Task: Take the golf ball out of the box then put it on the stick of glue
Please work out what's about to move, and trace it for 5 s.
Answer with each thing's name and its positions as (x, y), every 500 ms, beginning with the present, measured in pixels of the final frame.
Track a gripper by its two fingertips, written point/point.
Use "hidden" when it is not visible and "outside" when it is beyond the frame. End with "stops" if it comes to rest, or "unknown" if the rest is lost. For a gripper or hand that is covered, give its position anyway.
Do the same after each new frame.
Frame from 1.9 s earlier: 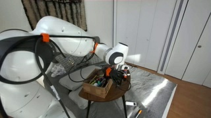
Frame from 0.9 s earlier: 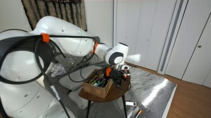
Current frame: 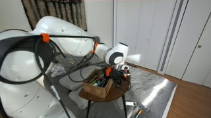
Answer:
gripper: (116, 88)/(106, 83) (116, 88)/(106, 83) (116, 86)/(106, 82) (108, 77)/(98, 74) (104, 83)/(95, 79) (101, 84)/(92, 80) (101, 85)/(92, 81) (98, 87)/(93, 85) (100, 88)/(94, 85) (101, 86)/(95, 83) (100, 85)/(95, 83)

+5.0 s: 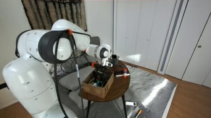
white golf ball: (95, 85) (94, 84) (94, 84) (94, 85) (94, 85) (94, 85) (94, 85) (95, 81) (97, 76) (97, 72) (97, 68)
gripper: (100, 85)/(95, 83) (100, 85)/(94, 83) (100, 86)/(93, 83) (97, 84)/(94, 83) (97, 84)/(94, 83) (97, 86)/(90, 83) (96, 87)/(92, 85) (98, 83)/(93, 82) (99, 79)/(95, 77) (100, 72)/(95, 72) (100, 70)/(95, 69)

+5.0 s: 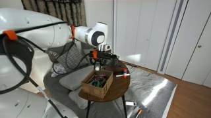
white golf ball: (97, 68) (111, 64) (118, 61) (122, 59) (123, 62) (126, 64) (126, 64) (125, 64) (126, 65) stops
gripper: (100, 70)/(95, 69) (113, 66)/(108, 65) (126, 58)/(120, 57) (125, 60)/(120, 59) (125, 64)/(121, 62) (129, 65)/(124, 64) (128, 65)/(124, 64) (127, 67)/(123, 66) (128, 68)/(124, 67) stops

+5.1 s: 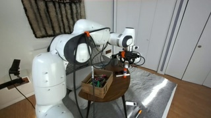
gripper: (129, 67)/(124, 67) (128, 67)/(123, 67) (128, 68)/(123, 67) (128, 69)/(123, 68) (128, 69)/(124, 68) (128, 68)/(124, 68) (128, 68)/(123, 68) (128, 68)/(123, 68) (128, 68)/(123, 68) (130, 67)/(121, 66) (131, 58)/(121, 58)

